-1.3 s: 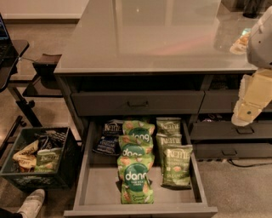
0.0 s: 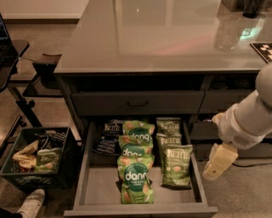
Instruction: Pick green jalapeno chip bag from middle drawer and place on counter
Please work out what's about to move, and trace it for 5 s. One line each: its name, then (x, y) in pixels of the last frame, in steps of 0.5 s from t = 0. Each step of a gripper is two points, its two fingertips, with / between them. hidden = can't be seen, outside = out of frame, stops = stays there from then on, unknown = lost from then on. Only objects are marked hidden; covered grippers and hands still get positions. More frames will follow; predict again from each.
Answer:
white robot gripper with tan fingers: (207, 178)/(213, 119) (197, 183)/(204, 129) (193, 184)/(201, 132) (186, 181)/(199, 137) (181, 178)/(198, 139) (179, 176)/(198, 140) (177, 178)/(196, 143) (173, 182)/(194, 146) (171, 180)/(190, 150) (170, 178)/(189, 150) (170, 174)/(187, 147)

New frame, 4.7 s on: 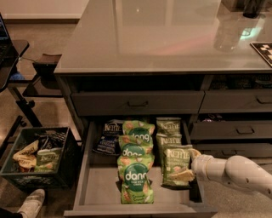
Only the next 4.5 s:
green Kettle jalapeno chip bag: (177, 166) (177, 166) (177, 166) (177, 166) (177, 166) (176, 167) (175, 168) (175, 168) (174, 167) (172, 162)
white robot gripper with tan fingers: (170, 177)/(189, 150) (169, 174)/(186, 147) (167, 172)/(185, 146) (166, 171)/(184, 145) (166, 170)/(184, 144) (167, 166)/(183, 146) (170, 160)/(178, 151) (172, 157)/(175, 153) (173, 156)/(176, 153) (171, 152)/(173, 149)

